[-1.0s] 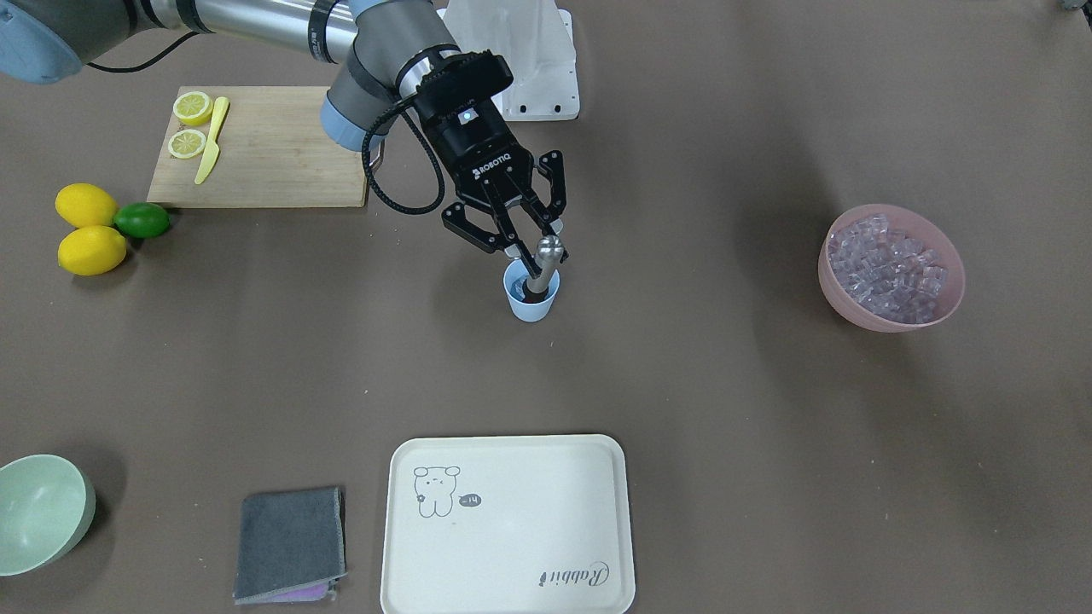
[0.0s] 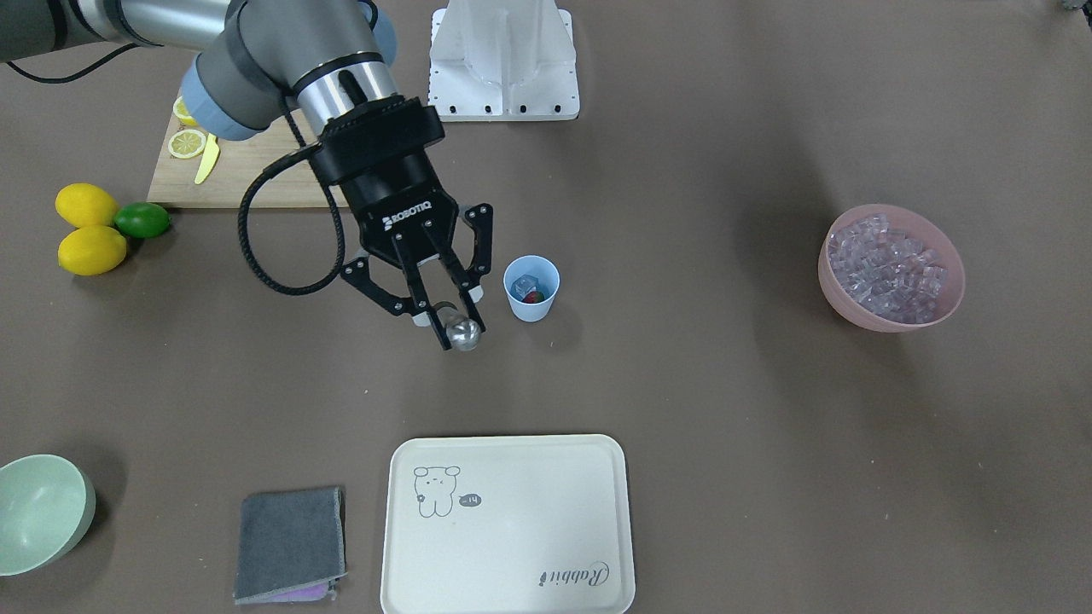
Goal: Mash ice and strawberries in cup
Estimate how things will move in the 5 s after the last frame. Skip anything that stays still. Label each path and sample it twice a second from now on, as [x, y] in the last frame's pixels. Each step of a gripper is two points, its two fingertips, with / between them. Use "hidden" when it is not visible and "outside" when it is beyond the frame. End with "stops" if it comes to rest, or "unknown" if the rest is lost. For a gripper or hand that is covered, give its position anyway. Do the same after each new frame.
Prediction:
steel muddler with black tip: [454, 324] [318, 327] [215, 327] [176, 320] [136, 313] [120, 325] [121, 351] [124, 360] [128, 360] [142, 363] [143, 363]
robot's right gripper: [478, 341]/[451, 354] [325, 384]/[297, 394] [216, 362]/[191, 365] [165, 345]/[144, 345] [130, 346]/[109, 347] [131, 361]/[110, 361] [126, 389]/[105, 389] [130, 401]/[109, 401] [134, 398]/[112, 398] [153, 395]/[89, 393] [111, 394]/[36, 395]

